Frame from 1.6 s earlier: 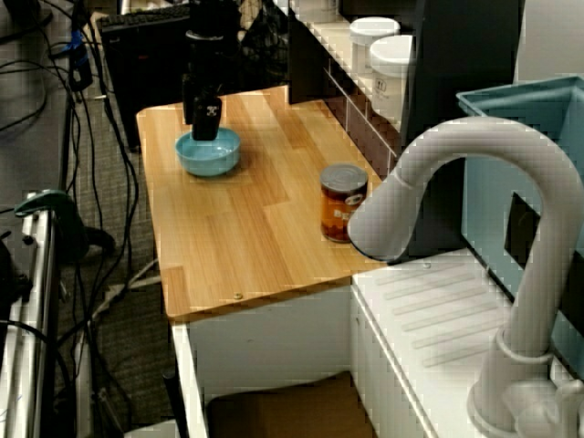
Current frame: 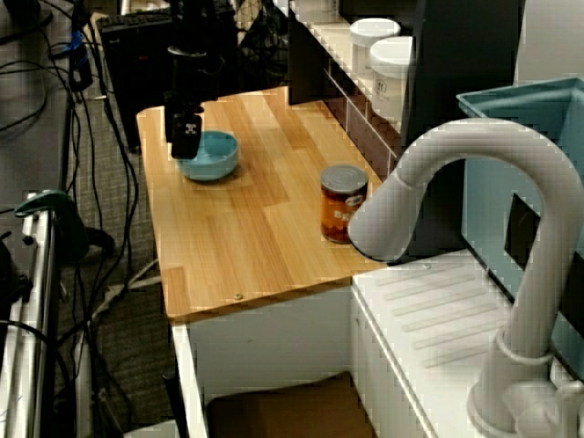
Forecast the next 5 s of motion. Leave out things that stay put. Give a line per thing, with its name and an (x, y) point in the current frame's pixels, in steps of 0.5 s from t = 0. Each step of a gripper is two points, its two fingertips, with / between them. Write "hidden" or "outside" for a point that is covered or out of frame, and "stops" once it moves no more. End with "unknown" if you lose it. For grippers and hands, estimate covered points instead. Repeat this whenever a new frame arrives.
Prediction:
light blue bowl: (207, 156) (208, 162) (209, 165) (209, 165) (209, 165) (209, 165) (214, 170) (220, 175) (224, 186) (221, 198) (217, 203)
black robot gripper: (183, 157)/(176, 141) (177, 149)/(171, 133) (175, 154)/(169, 137) (179, 177)/(173, 157) (176, 185)/(171, 165) (191, 174)/(184, 155) (208, 189)/(200, 165) (225, 210)/(215, 180) (231, 232)/(220, 197) (221, 241)/(211, 208) (214, 218)/(204, 193)

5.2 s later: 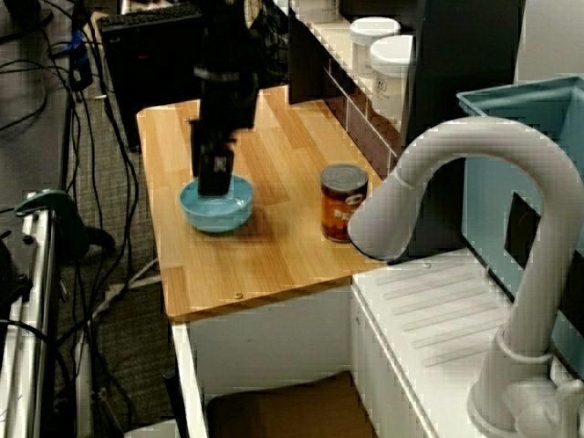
light blue bowl: (217, 203) (217, 203) (217, 203) (217, 203) (217, 204) (218, 198) (219, 189) stops
black robot gripper: (213, 194)/(203, 174) (211, 187)/(201, 169) (210, 181)/(200, 164) (210, 183)/(199, 166) (212, 192)/(201, 174) (212, 185)/(201, 167) (212, 161)/(201, 145) (212, 130)/(201, 119) (212, 111)/(201, 101) (210, 112)/(198, 102) (208, 117)/(196, 108)

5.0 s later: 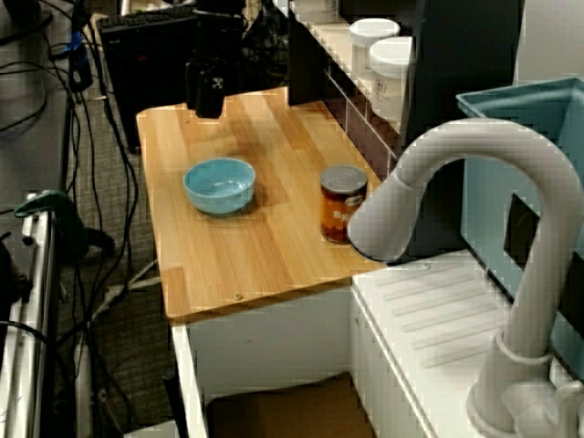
black robot gripper: (208, 117)/(196, 108) (208, 117)/(196, 108) (208, 118)/(196, 109) (206, 116)/(194, 108) (205, 110)/(193, 102) (208, 102)/(195, 94) (205, 113)/(193, 103) (203, 134)/(193, 121) (206, 168)/(198, 150) (211, 199)/(204, 177) (220, 213)/(210, 187)

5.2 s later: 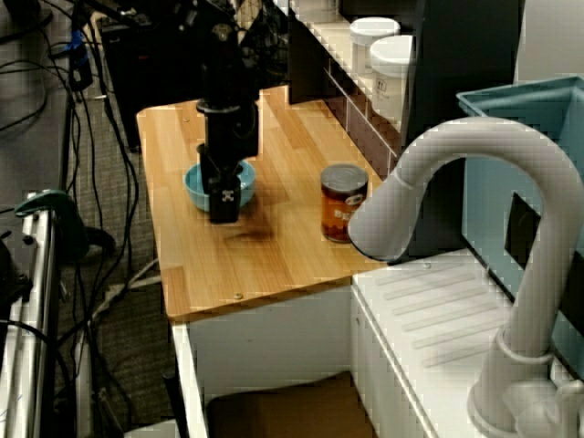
light blue bowl: (220, 185) (217, 192) (212, 202) (207, 213) (204, 219) (204, 219) (204, 219) (204, 219) (204, 219) (205, 219) (209, 213)
black robot gripper: (224, 222)/(214, 193) (226, 240)/(215, 203) (221, 245)/(211, 211) (215, 246)/(206, 218) (209, 240)/(200, 215) (201, 220)/(193, 198) (193, 201)/(186, 181) (193, 198)/(186, 178) (199, 206)/(191, 185) (201, 217)/(193, 192) (204, 218)/(196, 191)

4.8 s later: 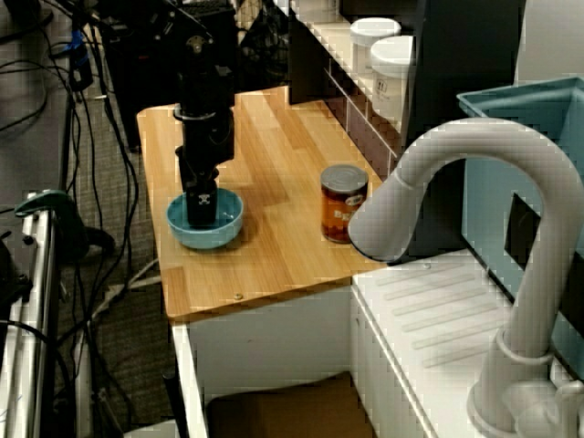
light blue bowl: (205, 219) (215, 203) (224, 184) (232, 164) (234, 161) (234, 161) (234, 161) (236, 166) (238, 176) (237, 190) (236, 194)
black robot gripper: (202, 224)/(193, 196) (209, 205)/(200, 180) (221, 170)/(211, 150) (232, 136)/(222, 120) (227, 120)/(218, 108) (210, 120)/(206, 108) (203, 133)/(202, 120) (224, 143)/(220, 128) (234, 152)/(229, 136) (228, 162)/(223, 144) (221, 172)/(216, 154)

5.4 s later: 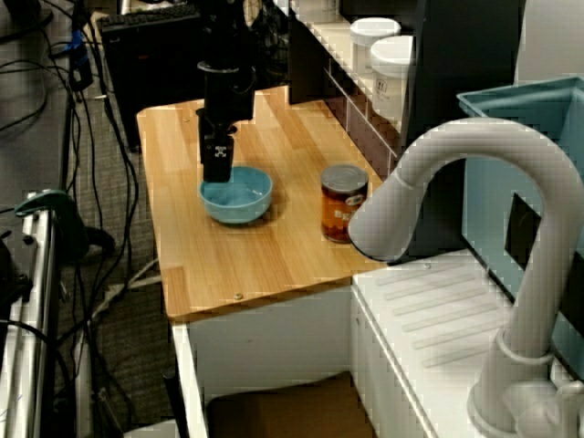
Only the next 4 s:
light blue bowl: (236, 194) (236, 197) (239, 206) (236, 215) (235, 227) (241, 248) (240, 286) (249, 359) (307, 436)
black robot gripper: (216, 181)/(211, 162) (227, 193)/(219, 173) (226, 211)/(218, 186) (216, 224)/(209, 198) (215, 235)/(209, 209) (221, 259)/(215, 229) (221, 286)/(216, 252) (214, 308)/(212, 273) (214, 310)/(212, 275)

